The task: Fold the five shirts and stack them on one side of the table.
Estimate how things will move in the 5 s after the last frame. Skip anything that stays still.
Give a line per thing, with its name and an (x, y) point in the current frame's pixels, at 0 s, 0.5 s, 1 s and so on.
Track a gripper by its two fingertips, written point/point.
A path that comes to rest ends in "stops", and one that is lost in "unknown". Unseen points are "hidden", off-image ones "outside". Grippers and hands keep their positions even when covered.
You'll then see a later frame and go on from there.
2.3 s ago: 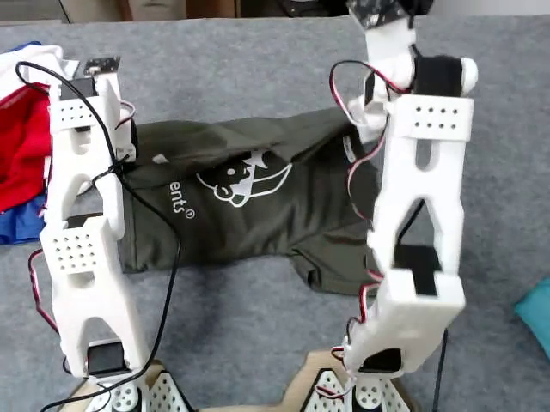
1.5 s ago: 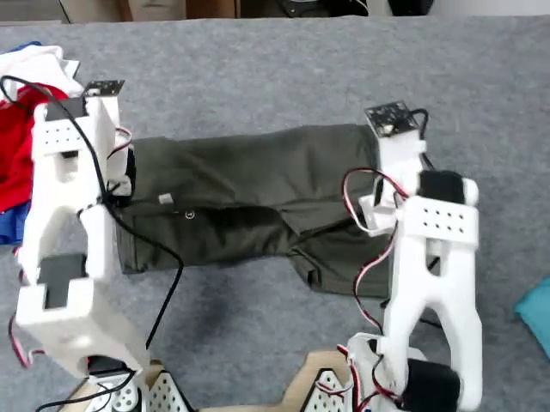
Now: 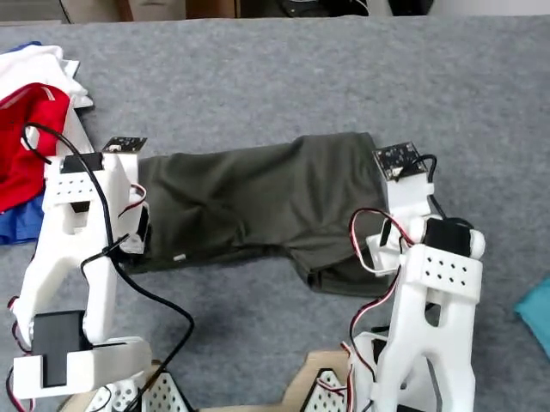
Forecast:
left gripper: (140, 247)/(125, 256) (115, 215)/(98, 228) (124, 187)/(103, 201) (154, 173)/(131, 185) (140, 171)/(119, 183) (127, 169)/(107, 181) (124, 183)/(106, 195) (139, 221)/(121, 233) (143, 246)/(126, 257) (132, 248)/(115, 259) (119, 250)/(103, 261)
right gripper: (396, 257)/(384, 264) (418, 241)/(398, 252) (404, 209)/(378, 222) (363, 171)/(339, 183) (365, 164)/(343, 174) (367, 157)/(346, 164) (361, 154)/(342, 161) (345, 158)/(327, 165) (344, 167)/(327, 176) (365, 187)/(348, 195) (379, 196)/(363, 203)

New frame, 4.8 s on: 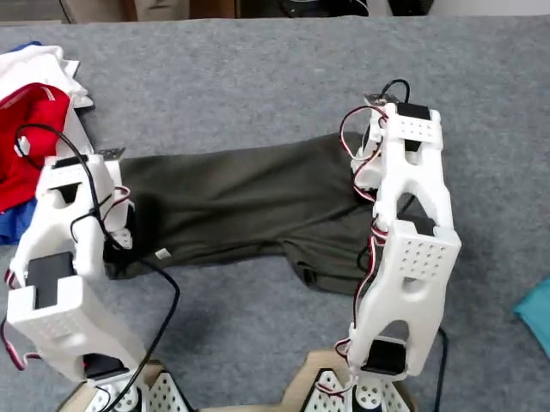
left gripper: (125, 249)/(109, 260) (120, 227)/(103, 238) (124, 218)/(106, 230) (128, 230)/(110, 244) (130, 242)/(112, 259) stops
right gripper: (377, 198)/(361, 206) (368, 176)/(352, 186) (362, 208)/(349, 223) (354, 251)/(344, 271) (338, 273)/(333, 295) (331, 282)/(327, 304) (327, 284)/(324, 305) (327, 286)/(324, 299) (322, 280)/(320, 299) (318, 282)/(315, 301) (316, 294)/(315, 303)

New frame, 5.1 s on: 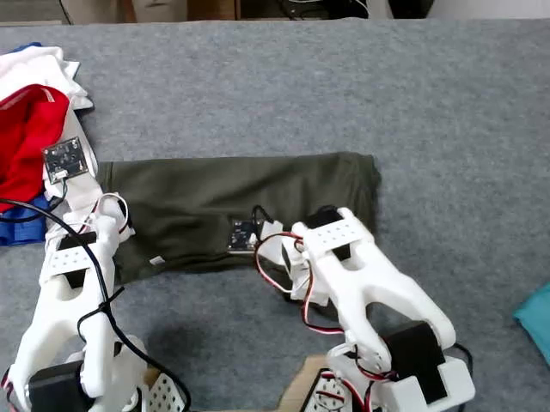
dark olive green T-shirt: (251, 219) (249, 217) (239, 210) (234, 207) stops
left gripper: (132, 242)/(114, 258) (132, 242)/(114, 258) (132, 242)/(114, 258) (132, 242)/(114, 258) (132, 242)/(114, 258) (132, 242)/(114, 258) (132, 242)/(114, 258) (132, 242)/(114, 258) (128, 239)/(110, 256) (125, 238)/(107, 254) (125, 234)/(106, 250)
right gripper: (315, 297)/(315, 303) (320, 255)/(319, 261) (308, 204)/(308, 210) (302, 183)/(301, 189) (306, 170)/(304, 184) (310, 190)/(309, 207) (316, 186)/(314, 203) (312, 166)/(309, 182) (301, 173)/(299, 190) (278, 179)/(278, 195) (285, 167)/(283, 183)

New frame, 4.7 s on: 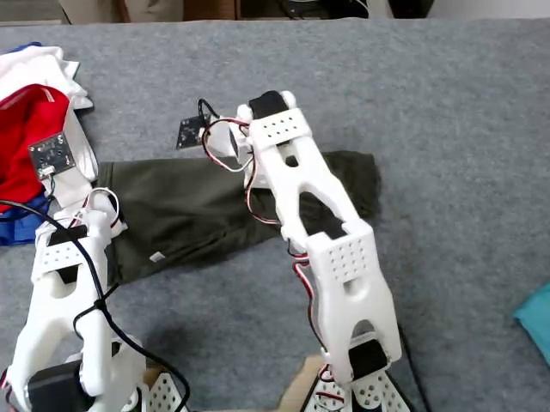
dark olive green T-shirt: (234, 207) (234, 207) (234, 207) (232, 207) (233, 207) (235, 207) (237, 206) (249, 204) (281, 199) (295, 196) (302, 196)
left gripper: (125, 238)/(107, 254) (125, 231)/(106, 247) (119, 215)/(100, 230) (105, 199)/(87, 215) (112, 205)/(97, 215) (118, 205)/(107, 212) (124, 198)/(117, 202) (172, 190)/(167, 192) (256, 179)/(251, 179) (315, 183)/(309, 183) (353, 179)/(348, 179)
right gripper: (266, 177)/(266, 193) (297, 161)/(295, 177) (325, 150)/(319, 167) (346, 164)/(339, 179) (347, 164)/(340, 179) (352, 162)/(344, 177) (363, 155)/(354, 171) (439, 196)/(426, 210) (485, 245)/(469, 259) (473, 259)/(457, 274) (473, 259)/(457, 274)

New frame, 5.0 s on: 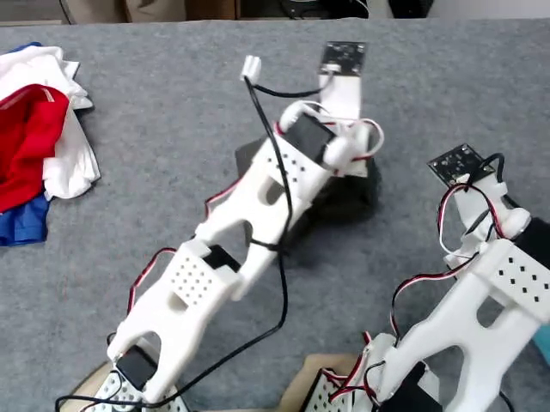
dark olive green T-shirt: (302, 196) (304, 197) (305, 197) (305, 197) (305, 197) (307, 199) (310, 201) (313, 204) (314, 206) stops
left gripper: (353, 179)/(348, 179) (370, 185)/(357, 186) (337, 163)/(319, 166) (269, 135)/(248, 141) (190, 153)/(172, 162) (159, 161)/(142, 171) (162, 162)/(144, 173) stops
right gripper: (473, 259)/(457, 274) (474, 260)/(458, 275) (464, 251)/(449, 266) (432, 228)/(418, 244) (342, 177)/(332, 194) (316, 169)/(309, 185) (333, 188)/(326, 203) (345, 203)/(339, 217) (337, 200)/(330, 215) (330, 197)/(323, 212) (346, 216)/(339, 230)

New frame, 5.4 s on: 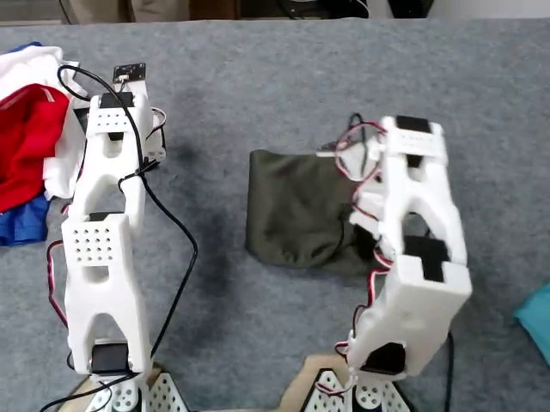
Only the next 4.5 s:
right gripper: (370, 242)/(363, 257) (366, 238)/(359, 253) (363, 234)/(356, 249) (367, 233)/(360, 248) (389, 186)/(381, 200) (393, 171)/(384, 185) (395, 188)/(387, 202) (398, 205)/(389, 219) (398, 207)/(389, 221) (397, 215)/(388, 229)

